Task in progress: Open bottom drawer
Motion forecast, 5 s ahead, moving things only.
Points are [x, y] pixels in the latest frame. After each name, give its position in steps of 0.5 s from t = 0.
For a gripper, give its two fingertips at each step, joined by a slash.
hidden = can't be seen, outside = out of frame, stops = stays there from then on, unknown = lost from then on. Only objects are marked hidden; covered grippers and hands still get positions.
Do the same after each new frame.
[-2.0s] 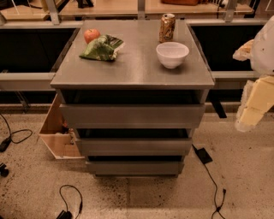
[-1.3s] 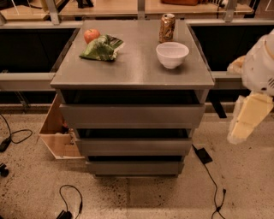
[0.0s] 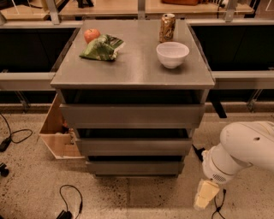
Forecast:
grey bottom drawer: [135, 148] [135, 148] [135, 148] [135, 148] [135, 148] [135, 148] [135, 148] [135, 148] [135, 148] [135, 151] [135, 155]
robot gripper with yellow fingers: [203, 153]/[198, 207] [202, 155]/[196, 208] [194, 158]/[190, 204] [188, 160]/[186, 202] [183, 161]/[182, 202] [175, 162]/[175, 199] [168, 160]/[170, 194] [166, 157]/[167, 190] [168, 160]/[167, 186] [171, 165]/[169, 182] [174, 169]/[173, 181]

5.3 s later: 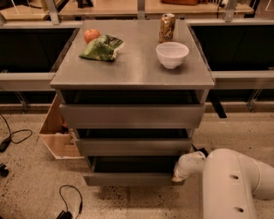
grey bottom drawer: [135, 157] [135, 165] [135, 167] [135, 172] [134, 179] stops
robot gripper with yellow fingers: [176, 171]/[175, 180] [177, 180]/[177, 189] [178, 183]/[178, 192] [180, 189]/[181, 199] [181, 196]/[182, 206] [182, 198]/[183, 208] [182, 198]/[183, 209] [183, 197]/[183, 211] [185, 193]/[184, 217] [182, 189]/[182, 217] [175, 187]/[176, 217]

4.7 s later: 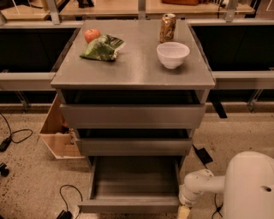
grey bottom drawer: [135, 180] [135, 180] [135, 180] [135, 182] [135, 185] [135, 188] [135, 190] [135, 191] stops
robot gripper with yellow fingers: [181, 187]/[181, 217] [172, 188]/[173, 217] [170, 188]/[171, 217] [172, 193]/[173, 217] [174, 203]/[174, 217] [174, 207]/[174, 217] [174, 210]/[174, 217] [175, 211]/[175, 217] [175, 212]/[175, 217] [175, 212]/[175, 217] [176, 209]/[177, 217]

